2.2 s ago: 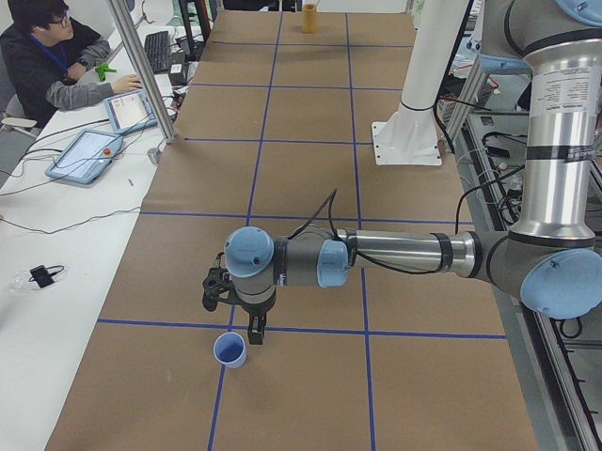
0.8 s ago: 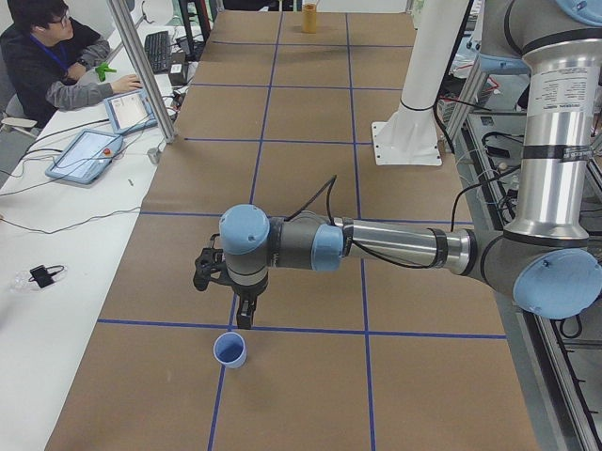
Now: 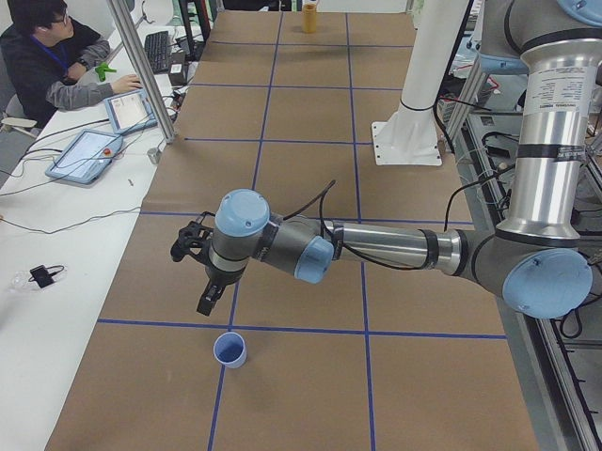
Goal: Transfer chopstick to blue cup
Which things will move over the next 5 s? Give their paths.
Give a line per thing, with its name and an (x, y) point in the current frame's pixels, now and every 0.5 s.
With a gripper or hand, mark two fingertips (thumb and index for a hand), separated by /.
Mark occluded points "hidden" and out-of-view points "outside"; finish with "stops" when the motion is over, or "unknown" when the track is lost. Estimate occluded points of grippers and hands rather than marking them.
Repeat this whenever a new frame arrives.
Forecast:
blue cup: (230, 350) (230, 350) (230, 350) (230, 350) (230, 350) (230, 350) (230, 350) (232, 347) (238, 339) (232, 289) (249, 238)
robot's left gripper: (207, 309)/(225, 278) (202, 312)/(221, 282) (194, 342)/(213, 309) (208, 344)/(219, 313) (224, 352)/(234, 321) (230, 350)/(239, 319) (232, 350)/(242, 322) (238, 344)/(241, 337) (242, 329)/(243, 327) (235, 281)/(235, 280) (251, 207)/(252, 206)

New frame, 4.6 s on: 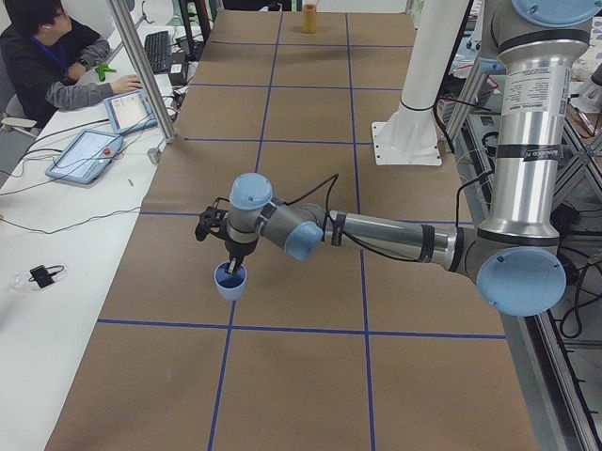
blue cup: (230, 281) (253, 230) (275, 179) (298, 128) (306, 126) (307, 127) stops
robot's left gripper: (235, 271)/(235, 269) (255, 196)/(255, 195) (285, 147)/(285, 146) (298, 120)/(298, 119) (305, 119)/(305, 118) (307, 120)/(307, 119) (307, 123)/(307, 123) (307, 125)/(307, 120) (312, 112)/(312, 98) (300, 117)/(304, 103) (258, 158)/(269, 144)

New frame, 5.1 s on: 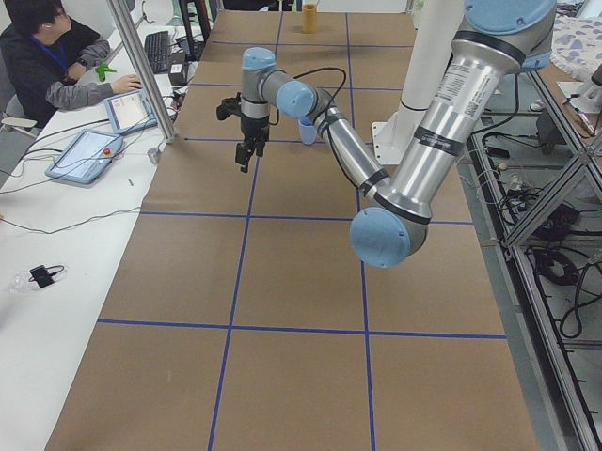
hand on the right: (134, 76)/(142, 80) (134, 76)/(142, 80) (134, 76)/(142, 80) (134, 76)/(142, 80) (134, 76)/(142, 80) (134, 76)/(142, 80) (124, 67)/(131, 70) (109, 53)/(115, 56) (94, 40)/(100, 42) (101, 64)/(108, 64) (103, 67)/(109, 68)
robot's left gripper: (245, 173)/(259, 158) (222, 272)/(238, 245) (261, 357)/(272, 322) (273, 368)/(283, 332) (279, 371)/(289, 334) (284, 374)/(294, 337) stops
robot's right gripper: (287, 13)/(286, 4) (299, 6)/outside outside outside (320, 3)/outside (320, 3)/outside (319, 2)/(319, 1) (319, 2)/(318, 1) (318, 1)/(317, 1) outside outside

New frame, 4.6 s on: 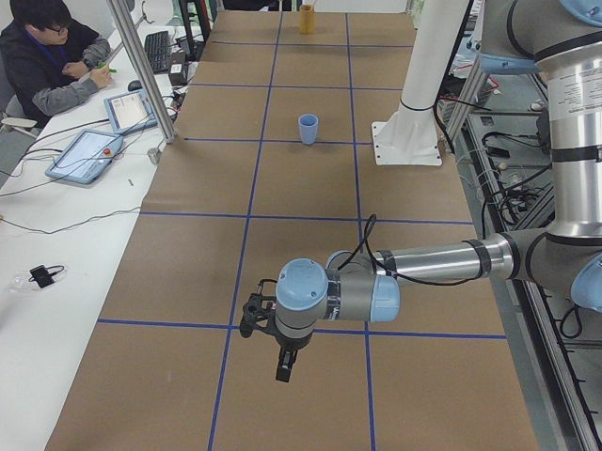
pink chopstick: hidden hidden hidden hidden hidden (269, 4) (271, 23) (278, 48) (288, 70) (296, 85) (304, 90)
hand on the left: (69, 64)/(63, 71) (83, 64)/(82, 72) (97, 63)/(101, 72) (103, 63)/(111, 72) stops
robot's left gripper: (284, 373)/(294, 336) (286, 376)/(296, 339) (290, 380)/(299, 343) (292, 383)/(301, 345) (294, 384)/(302, 346) (288, 365)/(292, 327) (286, 357)/(290, 319) (287, 358)/(291, 320) (292, 361)/(294, 324) (295, 365)/(297, 328) (296, 367)/(297, 329)
robot's right gripper: outside outside outside outside outside outside (278, 5)/(276, 4) (288, 33)/(286, 33) (297, 56)/(295, 56) (304, 66)/(302, 66) (313, 68)/(311, 68)

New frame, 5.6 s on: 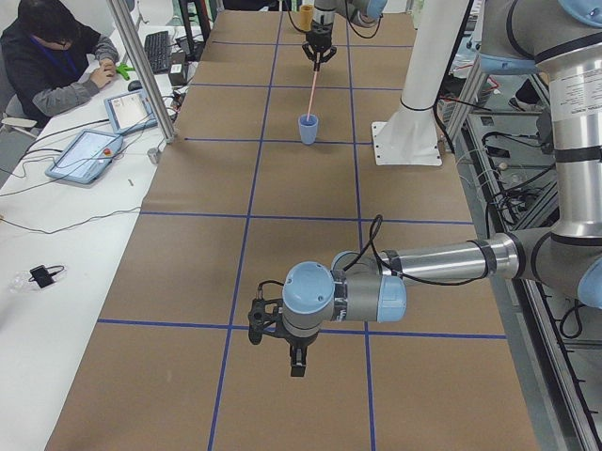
pink chopstick: (312, 95) (311, 103) (311, 112) stops
robot's left gripper: (296, 367)/(297, 329) (295, 366)/(297, 329) (295, 366)/(297, 328) (295, 366)/(297, 328) (295, 366)/(297, 328) (294, 364)/(296, 327) (295, 358)/(297, 321) (294, 356)/(297, 319) (295, 351)/(297, 313) (300, 334)/(301, 298) (299, 333)/(300, 297)
robot's right gripper: (318, 73)/(316, 73) (319, 79)/(317, 78) (321, 81)/(317, 80) (325, 82)/(314, 80) (325, 78)/(304, 73) (298, 60)/(277, 52) (271, 38)/(253, 27) (263, 26)/(248, 13) (268, 9)/outside (299, 4)/outside (312, 5)/outside

